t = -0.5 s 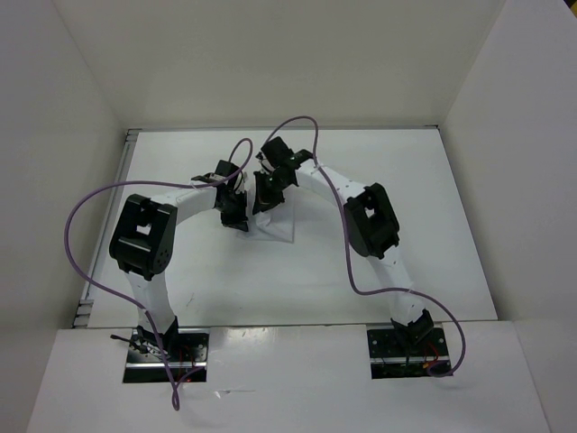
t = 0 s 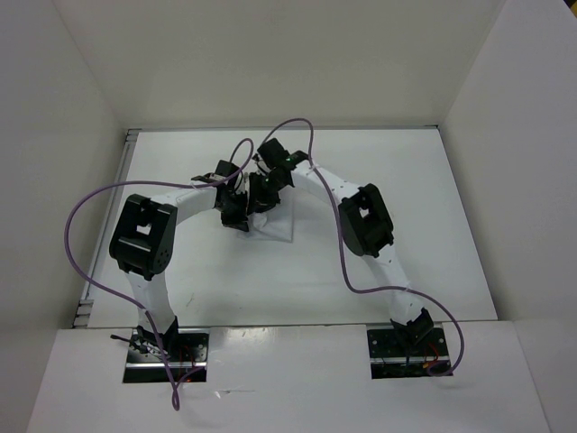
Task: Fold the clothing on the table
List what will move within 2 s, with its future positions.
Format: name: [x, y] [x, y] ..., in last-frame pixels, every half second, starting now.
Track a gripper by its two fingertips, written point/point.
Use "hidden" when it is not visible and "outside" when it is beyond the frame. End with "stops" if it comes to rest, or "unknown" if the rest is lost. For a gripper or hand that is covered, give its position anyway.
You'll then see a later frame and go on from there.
robot's left gripper: [248, 230]/[248, 230] [229, 192]/[229, 192] [269, 206]/[269, 206] [252, 228]/[252, 228] [245, 230]/[245, 230]
robot's right gripper: [247, 215]/[252, 215] [235, 202]/[244, 204] [302, 178]/[302, 178] [301, 190]/[301, 190] [299, 189]/[300, 189]

